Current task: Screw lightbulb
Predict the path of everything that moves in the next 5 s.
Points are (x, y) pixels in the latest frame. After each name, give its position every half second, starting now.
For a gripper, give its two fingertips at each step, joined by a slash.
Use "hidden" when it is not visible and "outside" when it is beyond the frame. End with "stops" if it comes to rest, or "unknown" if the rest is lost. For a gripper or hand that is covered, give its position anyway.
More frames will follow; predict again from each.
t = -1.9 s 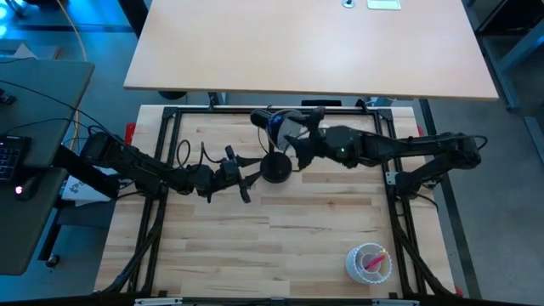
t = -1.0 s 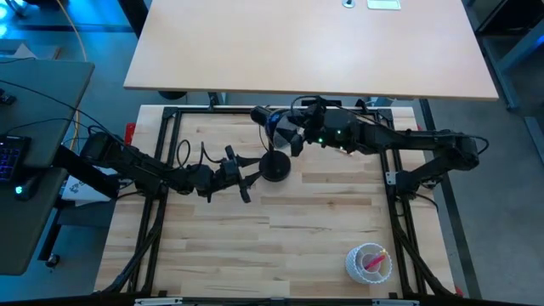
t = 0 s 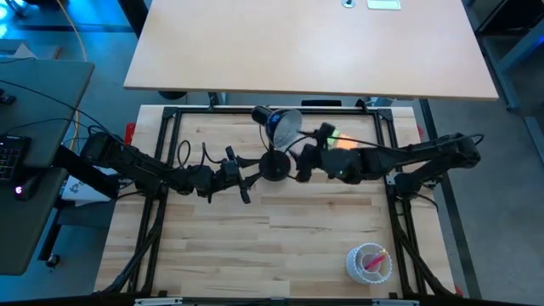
black desk lamp: (277, 143) (279, 141) (282, 140) (283, 152) (279, 169) (276, 166) (276, 168) (277, 169) (279, 170) stops
white lightbulb: (283, 127) (285, 125) (287, 124) (290, 146) (287, 169) (284, 166) (285, 168) (286, 167) stops
robot's left gripper: (263, 161)/(266, 170) (260, 139)/(266, 146) (275, 127)/(281, 132) (285, 138)/(286, 139) (273, 158)/(275, 160) (271, 155)/(272, 157) (273, 159)/(274, 160) (275, 160)/(276, 162) (279, 162)/(280, 164) stops
robot's right gripper: (288, 149)/(296, 132) (296, 183)/(303, 165) (304, 196)/(311, 177) (305, 204)/(312, 185) (293, 207)/(301, 187) (285, 183)/(297, 166) (278, 176)/(289, 159) (280, 167)/(286, 151) (288, 171)/(283, 167) (291, 172)/(298, 159) (283, 179)/(299, 163)

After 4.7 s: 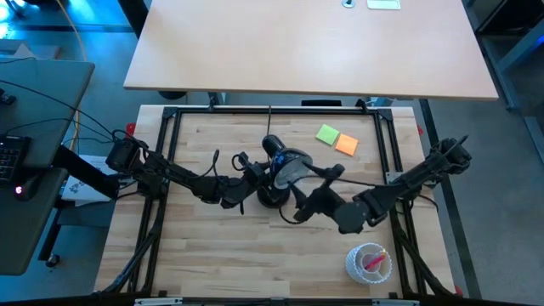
robot's right gripper: (289, 180)/(302, 162) (282, 170)/(298, 155) (281, 164)/(292, 149) (288, 169)/(287, 160) (292, 174)/(291, 165) (289, 180)/(292, 165) (286, 184)/(302, 166) (283, 172)/(297, 155) (290, 168)/(287, 160) (291, 175)/(289, 166) (289, 178)/(290, 167)

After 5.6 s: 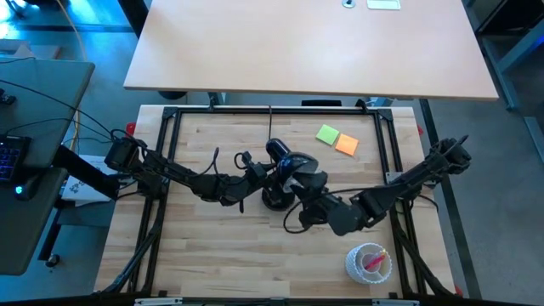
robot's right gripper: (290, 184)/(291, 173) (289, 186)/(304, 169) (284, 174)/(298, 157) (288, 172)/(287, 162) (294, 172)/(289, 167) (294, 176)/(292, 167) (292, 190)/(294, 177) (290, 185)/(304, 170) (286, 172)/(300, 156) (291, 172)/(293, 161) (297, 172)/(292, 167)

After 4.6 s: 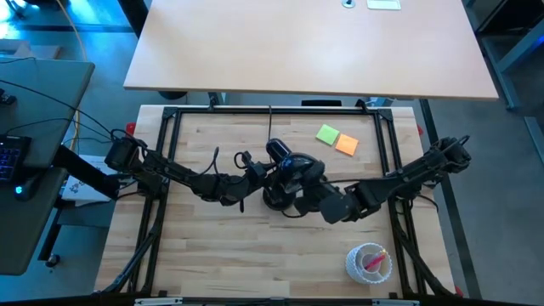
black desk lamp: (286, 174) (284, 174) (283, 173) (283, 173) (283, 173) (283, 174) (283, 175) (281, 174) (277, 159) (274, 133) (272, 133)
white lightbulb: (295, 172) (294, 172) (293, 172) (293, 173) (293, 173) (293, 173) (294, 176) (297, 191) (310, 201) (332, 186) (318, 191)
robot's left gripper: (281, 164)/(282, 166) (279, 164)/(280, 166) (277, 163)/(278, 165) (276, 162)/(278, 164) (276, 164)/(278, 165) (277, 165)/(278, 166) (277, 164)/(278, 166) (274, 163)/(276, 165) (269, 148)/(271, 150) (270, 125)/(270, 127) (260, 117)/(262, 121)
robot's right gripper: (293, 171)/(292, 162) (296, 174)/(292, 168) (292, 190)/(295, 175) (294, 189)/(308, 173) (285, 179)/(298, 164) (285, 177)/(294, 162) (294, 176)/(291, 169) (298, 187)/(297, 180) (320, 227)/(318, 213) (332, 197)/(337, 183) (316, 204)/(315, 189)

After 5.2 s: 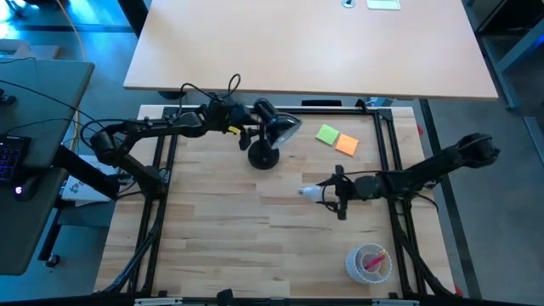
white lightbulb: (313, 193) (314, 195) (314, 196) (317, 187) (318, 183) stops
robot's left gripper: (260, 122)/(262, 129) (254, 128)/(256, 135) (240, 130)/(243, 137) (243, 155)/(246, 163) (242, 163)/(246, 170) (241, 167)/(245, 175) (239, 180)/(240, 188) (237, 170)/(237, 178) (228, 152)/(229, 160) (221, 143)/(222, 150) (220, 152)/(221, 157)
robot's right gripper: (316, 202)/(315, 187) (318, 203)/(317, 189) (318, 203)/(317, 190) (319, 195)/(321, 181) (320, 190)/(324, 175) (327, 192)/(332, 177) (322, 207)/(323, 190) (351, 189)/(348, 173) (356, 192)/(352, 178) (349, 195)/(344, 181) (350, 190)/(345, 176)

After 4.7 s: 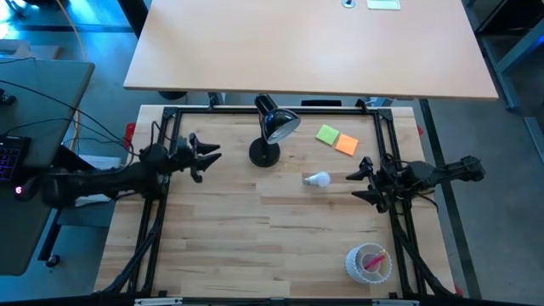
robot's left gripper: (221, 147)/(222, 154) (220, 157)/(221, 162) (215, 155)/(216, 159) (210, 158)/(211, 162) (213, 161)/(213, 165) (213, 160)/(213, 165) (212, 159)/(213, 164) (214, 162)/(215, 166) (216, 164)/(216, 168) (214, 180)/(213, 185) (214, 180)/(214, 185)
robot's right gripper: (351, 193)/(345, 179) (350, 190)/(345, 176) (344, 185)/(343, 176) (341, 174)/(341, 174) stops

